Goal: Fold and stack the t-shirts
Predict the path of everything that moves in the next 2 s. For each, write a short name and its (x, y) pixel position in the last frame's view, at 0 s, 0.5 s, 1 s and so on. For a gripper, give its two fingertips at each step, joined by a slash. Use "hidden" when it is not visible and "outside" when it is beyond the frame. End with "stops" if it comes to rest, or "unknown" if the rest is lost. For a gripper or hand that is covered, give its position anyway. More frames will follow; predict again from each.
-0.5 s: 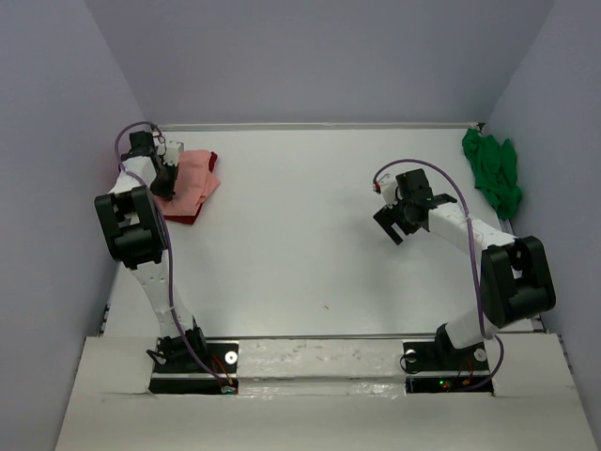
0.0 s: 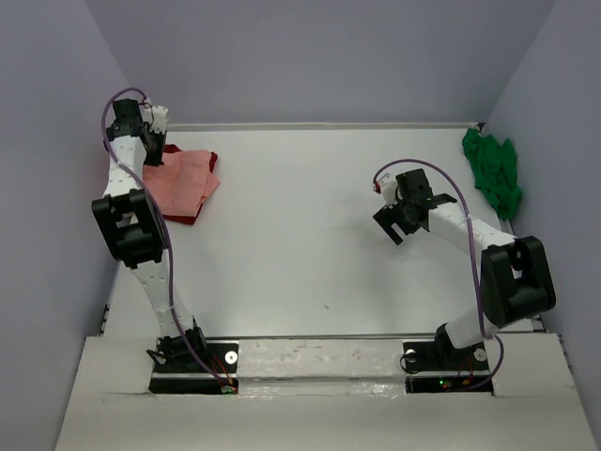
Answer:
robot's left gripper: (159, 165)/(159, 165) (156, 161)/(156, 161) (146, 161)/(146, 161) (147, 101)/(160, 104) (189, 147)/(220, 158)
robot's right gripper: (397, 235)/(419, 216) (397, 235)/(420, 216) (398, 241)/(420, 221) (399, 233)/(423, 214) (423, 219)/(453, 206)

